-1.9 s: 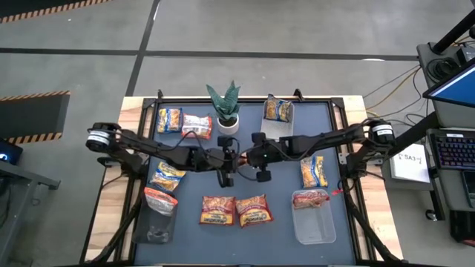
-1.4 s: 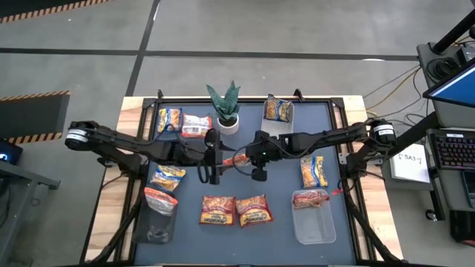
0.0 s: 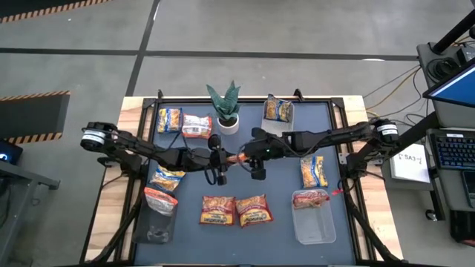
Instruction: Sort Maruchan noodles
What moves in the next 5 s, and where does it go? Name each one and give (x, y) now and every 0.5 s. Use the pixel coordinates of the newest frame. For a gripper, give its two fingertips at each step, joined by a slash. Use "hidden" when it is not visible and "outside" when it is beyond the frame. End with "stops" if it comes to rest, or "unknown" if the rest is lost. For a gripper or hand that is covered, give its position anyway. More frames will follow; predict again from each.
orange ramen packet: (239, 158) (232, 159) (228, 159) (226, 159) (227, 158) (225, 159) (207, 166) (183, 177) (165, 185) (159, 205) (158, 205)
robot's left gripper: (239, 157)/(239, 160) (228, 157)/(228, 161) (221, 156)/(221, 161) (222, 157)/(222, 161) (222, 157)/(222, 162) (203, 139)/(206, 156) (175, 118)/(180, 134) (171, 123)/(174, 140) (157, 119)/(159, 136) (158, 124)/(158, 141) (163, 126)/(162, 143)
robot's right gripper: (241, 160)/(242, 152) (255, 159)/(254, 145) (248, 162)/(247, 148) (232, 163)/(231, 152) (231, 158)/(231, 156) (231, 158)/(231, 155) (213, 164)/(212, 161) (188, 174)/(189, 172) (171, 185)/(172, 183) (164, 201)/(165, 199) (164, 204)/(165, 201)

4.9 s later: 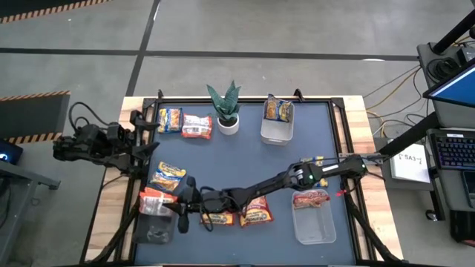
orange ramen packet: (158, 204) (160, 208) (161, 212) stops
robot's left gripper: (162, 126)/(162, 142) (165, 127)/(164, 143) (164, 126)/(164, 143) (166, 128)/(166, 144) (182, 133)/(181, 149) (194, 139)/(194, 154) (210, 151)/(213, 163) (222, 151)/(227, 163) (203, 157)/(212, 167) (190, 169)/(199, 176) (188, 173)/(196, 180)
robot's right gripper: (164, 202)/(164, 199) (165, 205)/(166, 202) (164, 210)/(166, 201) (173, 208)/(173, 200) (193, 220)/(192, 215) (210, 215)/(209, 212) (238, 207)/(238, 204) (264, 187)/(264, 184) (271, 155)/(272, 152) (277, 152)/(277, 149) (285, 154)/(285, 151)

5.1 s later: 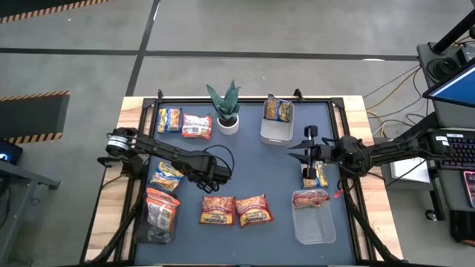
blue and yellow ramen packet: (168, 177) (168, 177) (170, 176) (175, 176) (180, 175) hidden hidden (249, 170) (250, 162) (251, 163) (255, 169)
robot's left gripper: (188, 173)/(196, 180) (186, 175)/(195, 182) (179, 171)/(186, 179) (173, 171)/(179, 178) (176, 174)/(177, 175) (211, 163)/(211, 164) (253, 170)/(253, 171) (254, 179)/(254, 180) (248, 166)/(248, 167) (245, 169)/(245, 169) (248, 174)/(248, 174)
robot's right gripper: (287, 152)/(287, 149) (291, 150)/(291, 147) (291, 151)/(291, 147) (291, 151)/(291, 147) (291, 150)/(291, 147) (291, 150)/(291, 147) (291, 150)/(291, 147) (282, 157)/(281, 154) (277, 156)/(276, 152) (270, 165)/(268, 154) (269, 173)/(263, 158)

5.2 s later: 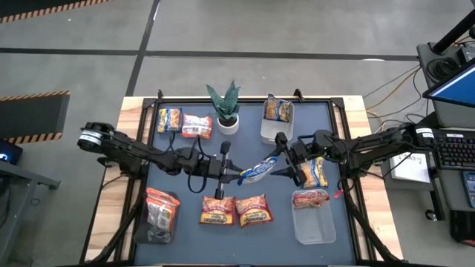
blue and yellow ramen packet: (258, 171) (258, 171) (259, 170) (257, 168) (257, 155) (264, 124) (268, 126) (271, 129) (272, 128) (270, 130) (268, 130)
robot's left gripper: (250, 174)/(250, 175) (251, 175)/(251, 175) (252, 171)/(251, 177) (245, 159)/(245, 172) (229, 155)/(229, 168) (216, 133)/(221, 145) (233, 153)/(234, 166) (250, 152)/(249, 160) (254, 138)/(251, 143) (258, 136)/(254, 141) (258, 131)/(256, 136)
robot's right gripper: (269, 173)/(264, 160) (268, 170)/(265, 164) (268, 169)/(265, 164) (267, 168)/(265, 163) (263, 157)/(262, 152) (277, 117)/(279, 113) (277, 111)/(279, 107) (277, 134)/(278, 130) (275, 140)/(275, 138) (272, 143)/(271, 142) (269, 143)/(268, 142)

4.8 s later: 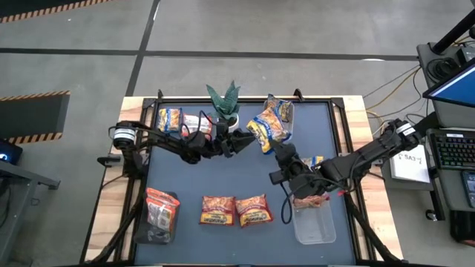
blue and yellow ramen packet: (269, 130) (268, 131) (266, 132) (266, 133) (263, 127) (262, 124) (262, 135) (264, 142) (265, 142) (266, 143) (267, 145)
robot's left gripper: (258, 133)/(255, 137) (260, 130)/(258, 135) (260, 131)/(259, 134) (260, 131)/(259, 134) (256, 124)/(255, 126) (253, 116)/(252, 118) (253, 128)/(252, 131) (256, 136)/(255, 139) (257, 136)/(256, 140) stops
robot's right gripper: (271, 143)/(270, 141) (269, 143)/(268, 141) (267, 146)/(266, 144) (267, 148)/(265, 144) (267, 147)/(267, 141) (271, 144)/(273, 136) (285, 148)/(288, 135) (286, 150)/(287, 139) (274, 145)/(276, 135) (270, 140)/(272, 129) (264, 144)/(264, 137)

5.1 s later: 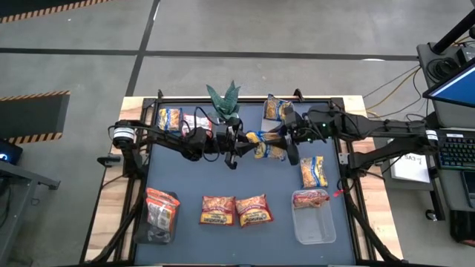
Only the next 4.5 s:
blue and yellow ramen packet: (267, 145) (267, 145) (272, 140) (278, 120) (277, 109) (275, 110) (273, 112) (275, 119) stops
robot's left gripper: (259, 138)/(258, 142) (259, 137)/(258, 142) (252, 125)/(249, 138) (240, 124)/(235, 136) (236, 124)/(231, 136) (236, 124)/(232, 136) (236, 124)/(232, 136) (236, 124)/(232, 137) (237, 124)/(233, 137) (241, 132)/(236, 143)
robot's right gripper: (265, 142)/(265, 137) (266, 140)/(266, 138) (270, 133)/(270, 132) (274, 114)/(275, 113) (278, 103)/(279, 102) (273, 105)/(274, 104) (271, 106)/(273, 104) (275, 105)/(279, 100) (281, 117)/(282, 115) (280, 125)/(280, 125)

